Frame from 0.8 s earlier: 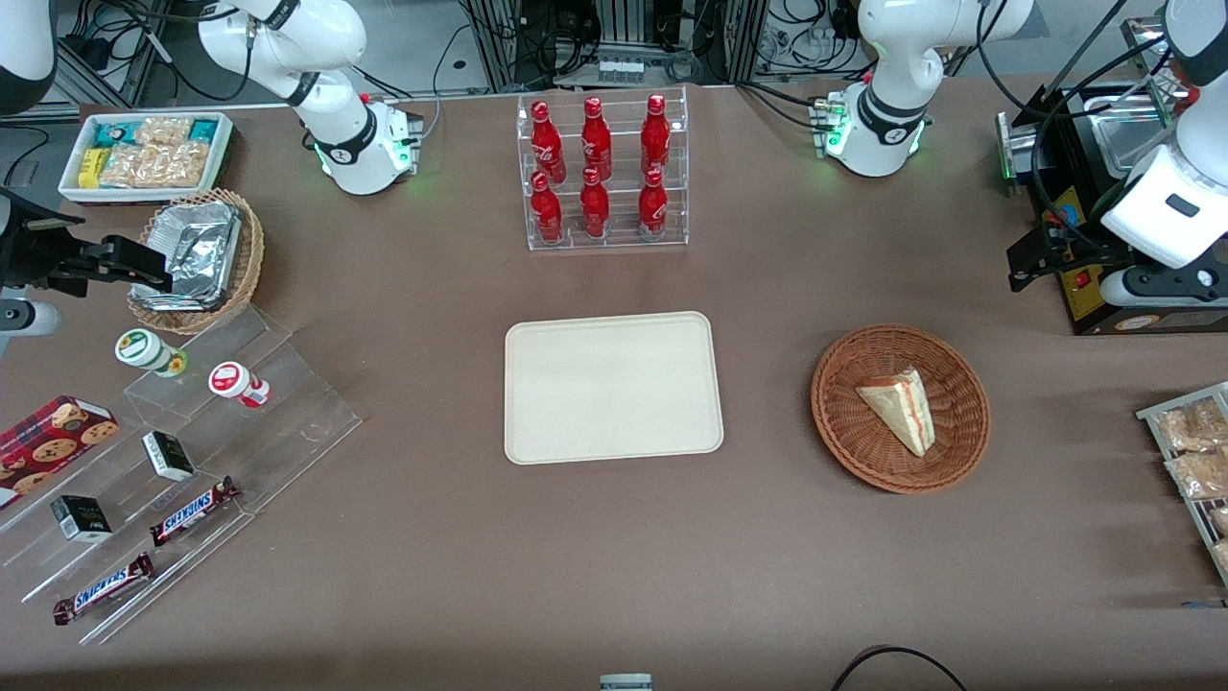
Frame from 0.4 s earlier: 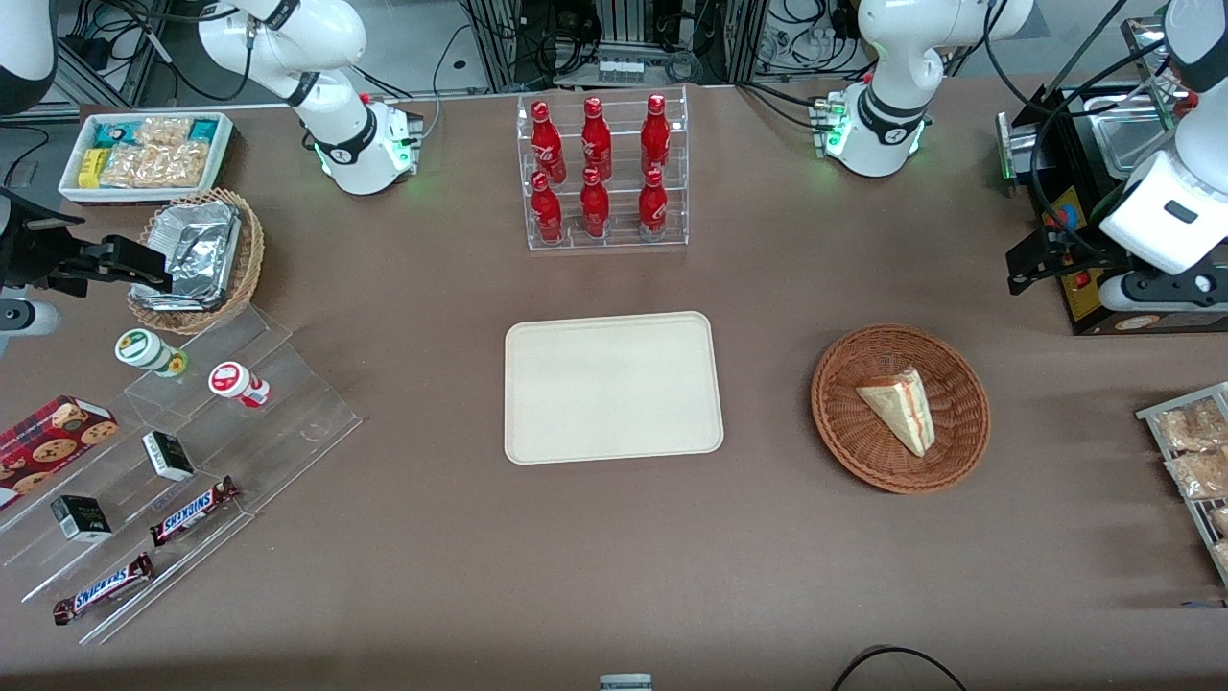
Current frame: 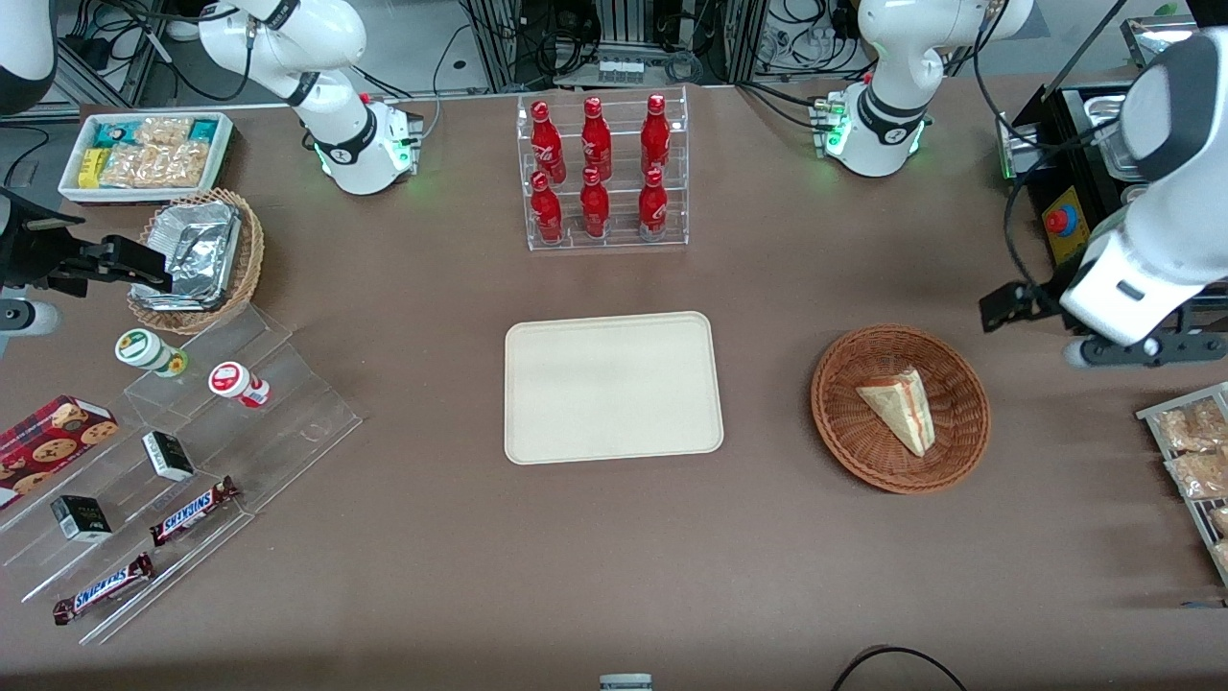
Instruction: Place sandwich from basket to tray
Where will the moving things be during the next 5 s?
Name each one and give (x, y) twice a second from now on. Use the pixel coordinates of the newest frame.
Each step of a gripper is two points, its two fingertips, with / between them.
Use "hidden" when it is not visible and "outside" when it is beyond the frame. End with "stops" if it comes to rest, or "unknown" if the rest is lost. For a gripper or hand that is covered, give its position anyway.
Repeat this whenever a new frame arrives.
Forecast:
triangular sandwich: (900, 409) (900, 409) (900, 409) (900, 410) (900, 411) (915, 412) (876, 392) (747, 390) (669, 395) (638, 392) (618, 385)
gripper: (987, 326)/(1061, 321) (926, 377)/(984, 357) (899, 394)/(947, 370) (882, 396)/(926, 372) (882, 402)/(909, 387) (910, 397)/(922, 390) (873, 368)/(883, 364) (734, 354)/(744, 351) (655, 365)/(665, 364) (633, 364)/(642, 363) (597, 353)/(605, 353)

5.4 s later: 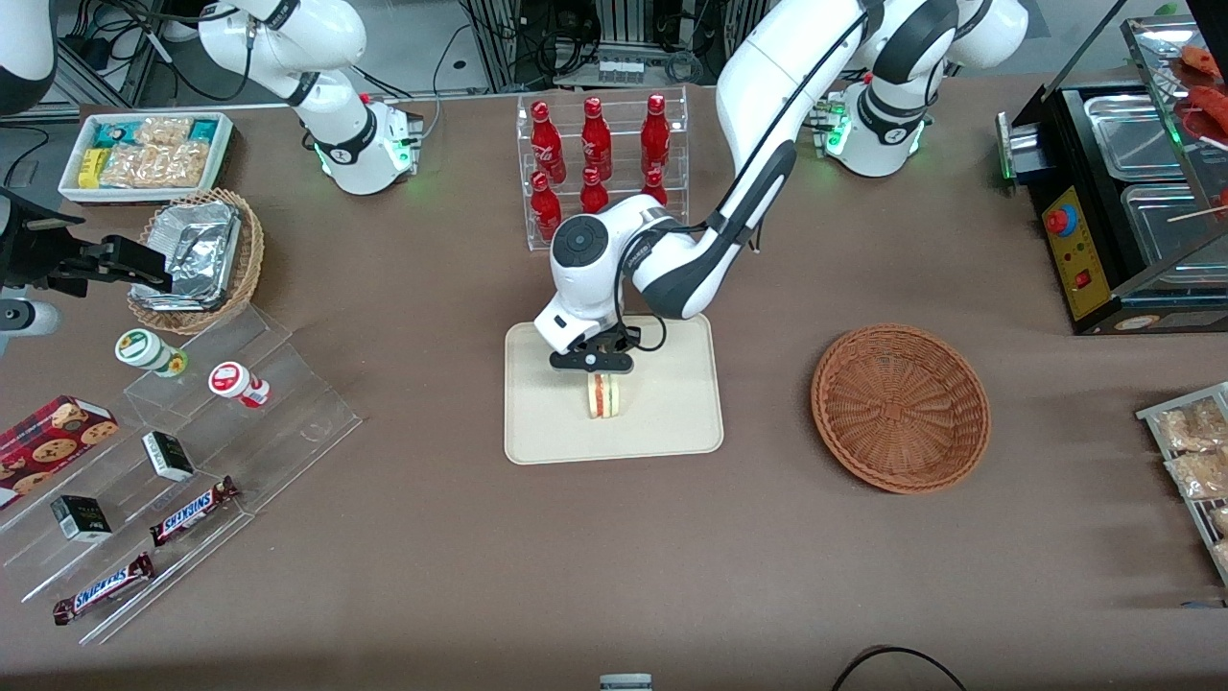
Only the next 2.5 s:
gripper: (600, 355)/(608, 356) (589, 356)/(624, 357) (650, 335)/(715, 321) (818, 317)/(891, 304) (955, 297)/(1032, 296) (995, 295)/(1075, 297)

